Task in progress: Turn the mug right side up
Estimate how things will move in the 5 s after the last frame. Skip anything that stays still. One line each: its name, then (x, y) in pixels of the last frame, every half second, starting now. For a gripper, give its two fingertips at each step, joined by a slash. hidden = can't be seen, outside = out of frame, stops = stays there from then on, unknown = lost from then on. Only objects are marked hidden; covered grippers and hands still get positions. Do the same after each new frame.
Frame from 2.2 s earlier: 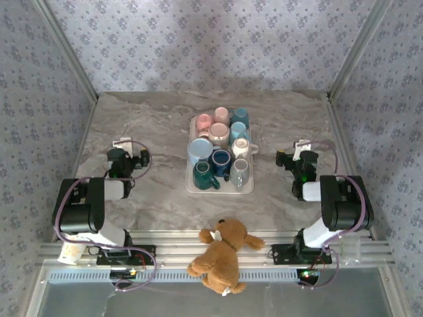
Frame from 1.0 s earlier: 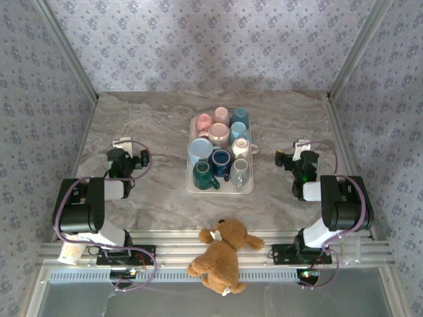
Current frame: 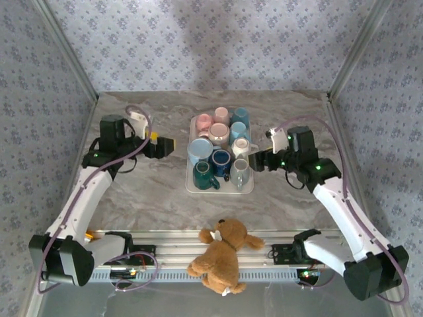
grey mug: (240, 172) (240, 172) (240, 172) (240, 172) (240, 172) (242, 166) (245, 159) (241, 138) (233, 115) (227, 109) (226, 110)
robot's left gripper: (158, 136)/(175, 141) (185, 151)/(198, 158) (190, 154)/(203, 160) (192, 154)/(205, 161) (193, 155)/(205, 162) (193, 155)/(205, 161) (193, 144)/(206, 148) (196, 124)/(207, 122) (192, 109)/(195, 105) (202, 112)/(203, 111) (209, 109)/(209, 109)
robot's right gripper: (250, 157)/(267, 151) (241, 167)/(259, 165) (235, 163)/(256, 164) (233, 167)/(253, 168) (232, 168)/(249, 169) (235, 168)/(249, 170) (243, 163)/(257, 166) (247, 131)/(256, 138) (242, 105)/(245, 114) (235, 104)/(236, 112) (229, 105)/(229, 113)

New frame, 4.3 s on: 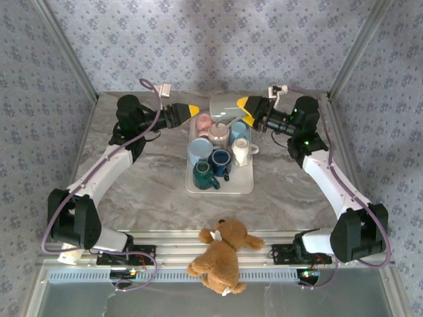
grey mug: (228, 109) (226, 110) (225, 110) (223, 111) (192, 114) (161, 117) (123, 129) (118, 127) stops
robot's left gripper: (197, 112)/(198, 110) (205, 108)/(205, 109) (212, 110)/(212, 110) (214, 111)/(214, 111) (206, 108)/(207, 108) (169, 112)/(171, 112) (134, 128)/(135, 127) (126, 125)/(127, 124) (123, 127)/(125, 126) (119, 122)/(126, 121) (120, 110)/(128, 108)
robot's right gripper: (238, 103)/(239, 111) (232, 105)/(232, 113) (227, 105)/(227, 113) (237, 103)/(237, 116) (243, 118)/(253, 125) (229, 135)/(244, 136) (210, 134)/(225, 135) (202, 135)/(217, 136) stops

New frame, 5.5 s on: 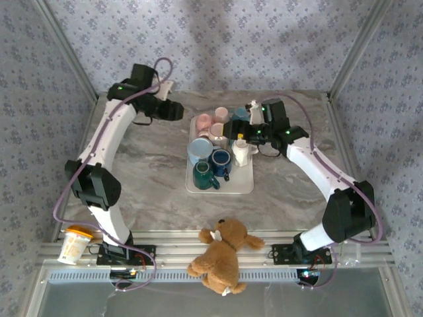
dark green mug: (204, 176) (204, 176) (204, 176) (204, 176) (204, 176) (205, 176) (206, 177) (207, 179) (206, 170) (204, 145) (206, 124)
robot's left gripper: (171, 114)/(181, 115) (183, 143)/(194, 145) (195, 161)/(205, 169) (199, 161)/(211, 172) (199, 162)/(211, 174) (199, 164)/(210, 175) (201, 164)/(211, 173) (203, 166)/(211, 174) (197, 162)/(207, 169) (186, 136)/(196, 135) (189, 123)/(195, 116)
robot's right gripper: (222, 131)/(237, 135) (236, 136)/(251, 142) (244, 140)/(258, 147) (245, 140)/(260, 148) (246, 140)/(260, 148) (246, 140)/(260, 147) (248, 140)/(261, 148) (248, 142)/(262, 149) (246, 143)/(259, 149) (245, 140)/(253, 142) (234, 136)/(237, 136)

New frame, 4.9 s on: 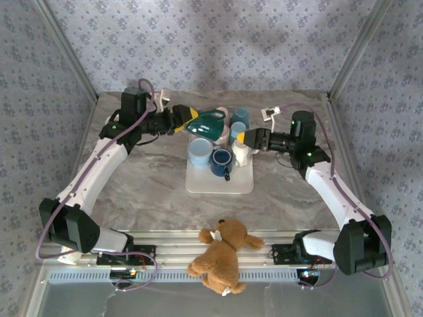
dark green mug: (206, 124) (206, 122) (207, 119) (208, 118) (208, 119) (215, 131) (224, 144) (227, 152) (226, 157) stops
robot's left gripper: (188, 122)/(195, 116) (191, 122)/(196, 114) (191, 119)/(196, 110) (191, 118)/(195, 109) (192, 118)/(196, 108) (176, 113)/(191, 118) (184, 118)/(195, 140) (195, 120)/(202, 142) (209, 128)/(212, 145) (217, 135)/(218, 149) (222, 141)/(222, 153)
robot's right gripper: (237, 137)/(241, 137) (228, 132)/(232, 133) (222, 129)/(225, 129) (219, 128)/(222, 127) (218, 125)/(219, 125) (223, 137)/(223, 137) (236, 154)/(236, 153) (237, 160)/(237, 160) (235, 162)/(235, 162) stops

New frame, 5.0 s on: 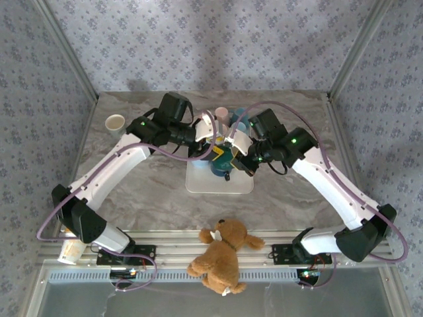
dark green mug: (223, 157) (223, 157) (222, 156) (222, 156) (201, 144) (166, 128) (148, 123) (144, 125) (144, 123) (145, 125) (146, 127)
robot's left gripper: (222, 141)/(222, 153) (223, 143)/(224, 153) (223, 146)/(224, 151) (223, 147)/(224, 148) (200, 138)/(201, 139) (158, 121)/(160, 121) (134, 126)/(136, 125) (134, 126)/(136, 126) (137, 122)/(139, 122) (138, 123)/(140, 123) (138, 128)/(143, 129)
robot's right gripper: (233, 163)/(233, 162) (232, 161)/(232, 160) (231, 161)/(231, 161) (226, 163)/(233, 153) (247, 153)/(263, 140) (246, 139)/(261, 134) (245, 142)/(259, 140) (243, 143)/(255, 146) stops

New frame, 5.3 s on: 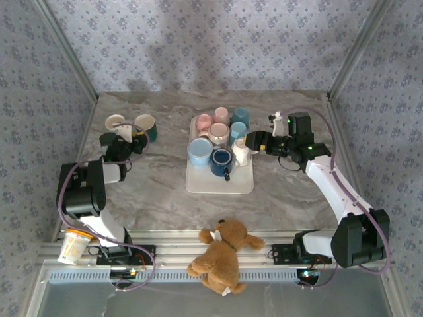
white faceted mug: (242, 151) (242, 151) (242, 151) (242, 151) (242, 151) (242, 151) (242, 151) (243, 152) (244, 152) (241, 142) (237, 129)
robot's left gripper: (135, 131)/(144, 132) (128, 131)/(143, 131) (174, 144)/(189, 151) (193, 154)/(209, 167) (199, 153)/(215, 161) (198, 158)/(214, 165) (199, 158)/(215, 165) (200, 157)/(215, 163) (200, 157)/(215, 163) (198, 141)/(212, 142) (206, 134)/(213, 135)
robot's right gripper: (244, 140)/(256, 143) (246, 139)/(259, 143) (248, 143)/(261, 147) (252, 148)/(266, 153) (244, 152)/(261, 149) (231, 144)/(251, 143) (232, 147)/(255, 145) (233, 148)/(251, 147) (236, 148)/(252, 148) (255, 137)/(269, 141) (249, 119)/(256, 125)

